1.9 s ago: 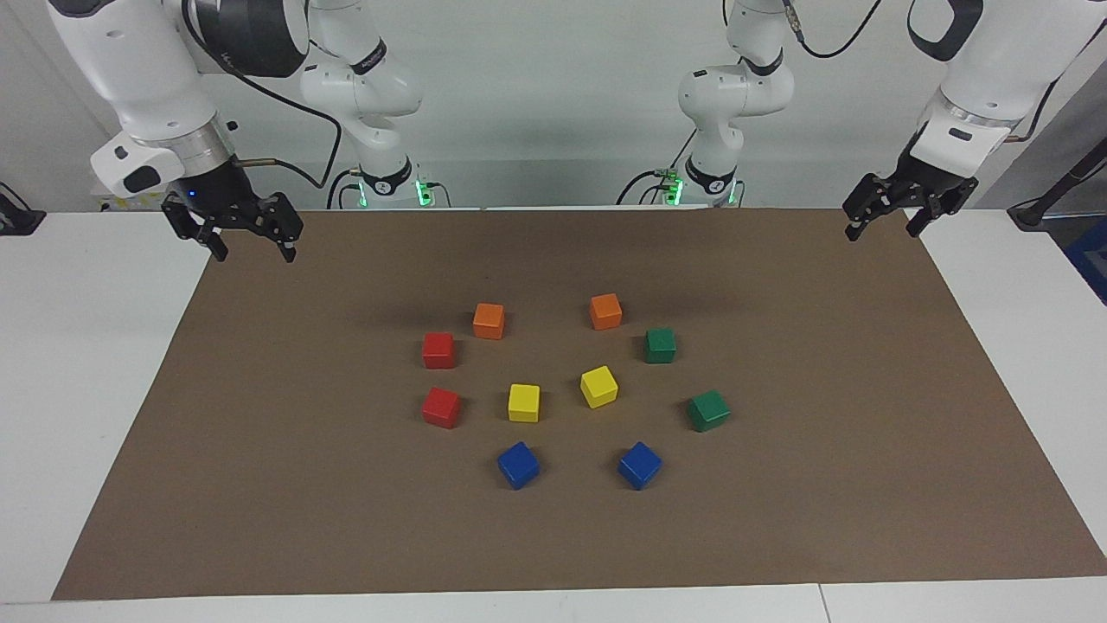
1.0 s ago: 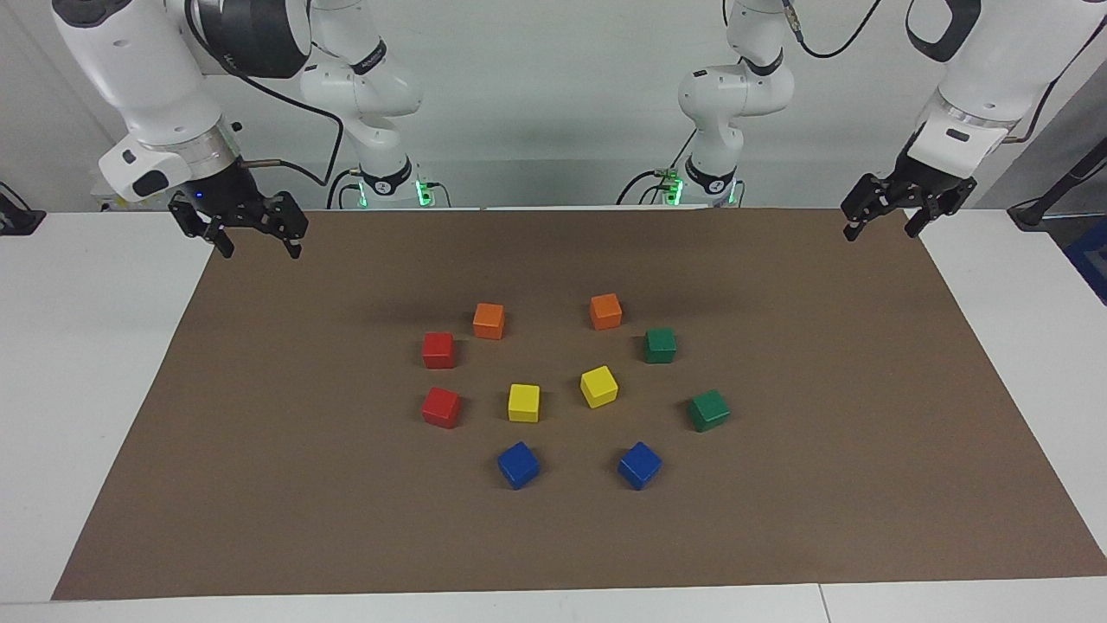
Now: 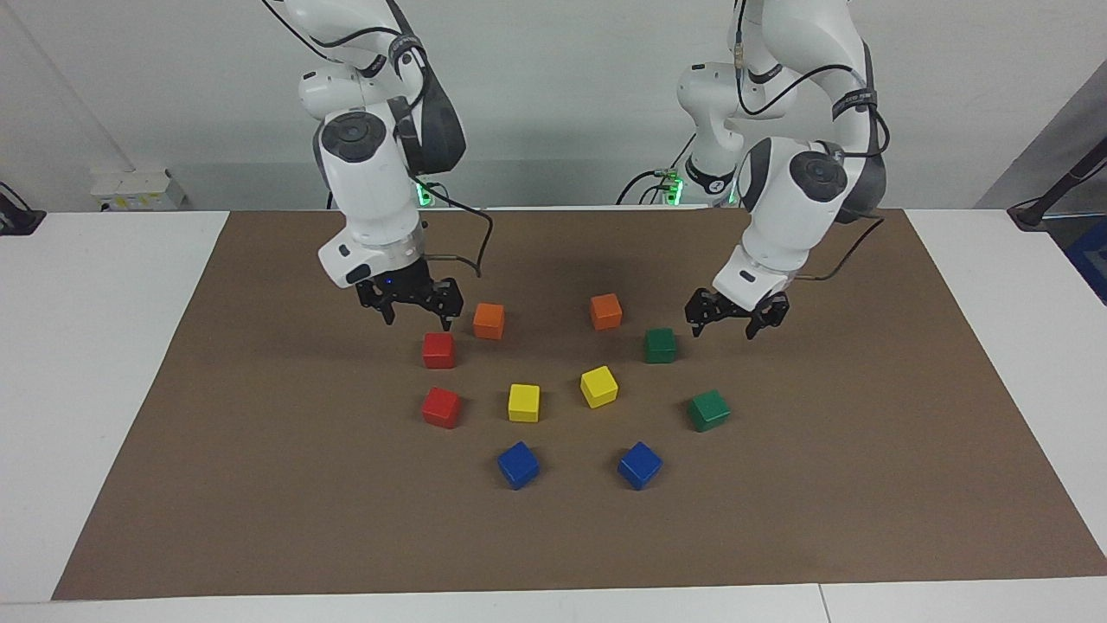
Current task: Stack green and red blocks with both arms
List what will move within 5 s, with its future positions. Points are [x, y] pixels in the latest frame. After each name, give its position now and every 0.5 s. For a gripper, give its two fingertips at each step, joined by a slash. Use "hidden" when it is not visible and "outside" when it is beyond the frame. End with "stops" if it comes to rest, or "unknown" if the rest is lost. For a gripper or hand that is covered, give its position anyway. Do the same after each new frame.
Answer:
red block: [439, 350] [439, 350] [439, 350] [439, 350] [439, 350] [391, 356] [342, 363] [303, 369] stops
green block: [659, 346] [659, 346] [659, 346] [659, 346] [662, 346] [764, 338] [866, 331] [869, 338] stops
robot's left gripper: [701, 333]/[750, 335] [657, 344]/[704, 346] [636, 347]/[681, 349] [638, 353]/[678, 355] [646, 354]/[672, 355] [754, 350]/[781, 350] [861, 337]/[886, 336] [851, 348]/[876, 347] [850, 349]/[873, 348] [855, 349]/[898, 347] [840, 352]/[888, 347]
robot's right gripper: [392, 322]/[445, 328] [419, 355]/[468, 360] [416, 351]/[464, 352] [413, 342]/[459, 341] [415, 348]/[460, 347] [413, 354]/[440, 353] [303, 369]/[334, 365] [294, 371]/[324, 367] stops

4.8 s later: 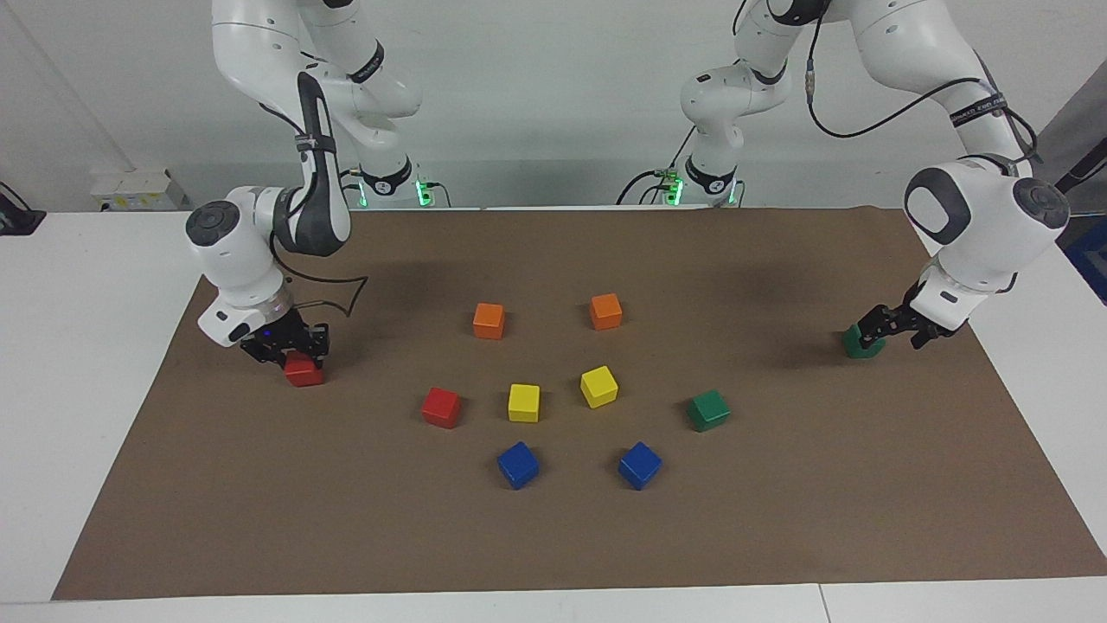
red block: [441, 407] [441, 407] [441, 407] [441, 407] [441, 407] [441, 407] [441, 407] [441, 407] [442, 407] [420, 405] [361, 383]
green block: [707, 410] [707, 410] [707, 410] [707, 410] [708, 410] [721, 407] [793, 385] [888, 342] [893, 329] [888, 324] [881, 326]
robot's left gripper: [867, 345]/[914, 345] [763, 368]/[809, 356] [699, 411]/[740, 392] [698, 426]/[737, 407] [700, 424]/[722, 412] [704, 420]/[726, 408] [800, 394]/[826, 386] [874, 346]/[903, 347] [871, 332]/[899, 333] [865, 335]/[892, 335] [861, 335]/[888, 336]
robot's right gripper: [289, 370]/[317, 366] [284, 368]/[323, 364] [267, 365]/[318, 359] [325, 362]/[381, 361] [397, 399]/[450, 405] [400, 411]/[452, 420] [410, 420]/[458, 430] [414, 416]/[460, 427] [426, 411]/[471, 421] [413, 415]/[441, 419] [340, 378]/[371, 379]

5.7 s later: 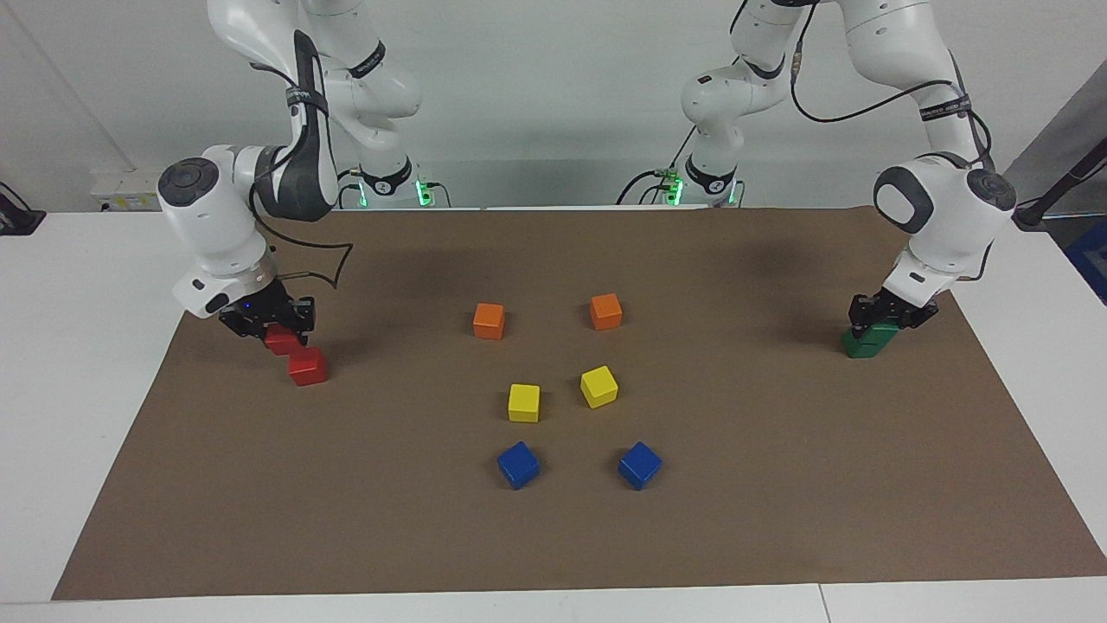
robot's left gripper: [859, 336]/[885, 337] [855, 333]/[897, 336] [858, 332]/[905, 335] [890, 318]/[942, 323] [885, 299]/[938, 297] [875, 255]/[928, 252] [865, 226]/[920, 223] [854, 227]/[909, 223] [857, 236]/[910, 231] stops
robot's right gripper: [270, 345]/[300, 343] [274, 352]/[305, 348] [274, 356]/[305, 350] [287, 360]/[317, 355] [283, 362]/[313, 356] [279, 361]/[309, 355] [280, 360]/[310, 354] [281, 359]/[311, 354] [282, 359]/[312, 353] [283, 360]/[313, 354] [270, 359]/[321, 348]

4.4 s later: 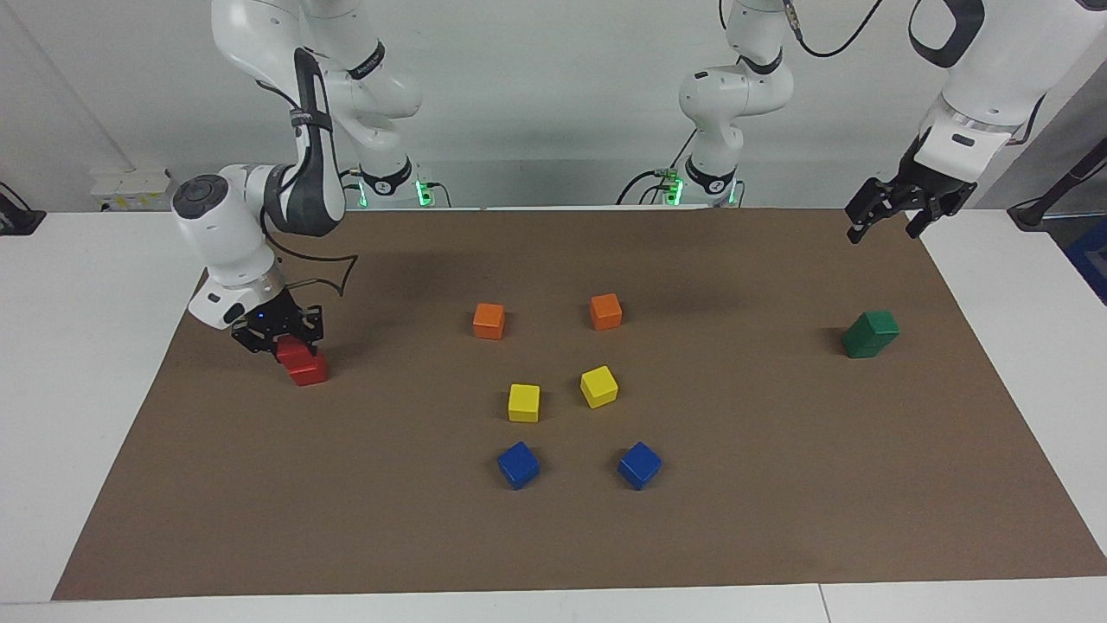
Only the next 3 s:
robot's right gripper: [283, 359]/[312, 353] [276, 359]/[318, 351] [264, 360]/[317, 350] [250, 340]/[308, 330] [233, 264]/[295, 256] [217, 235]/[281, 230] [209, 239]/[274, 235]

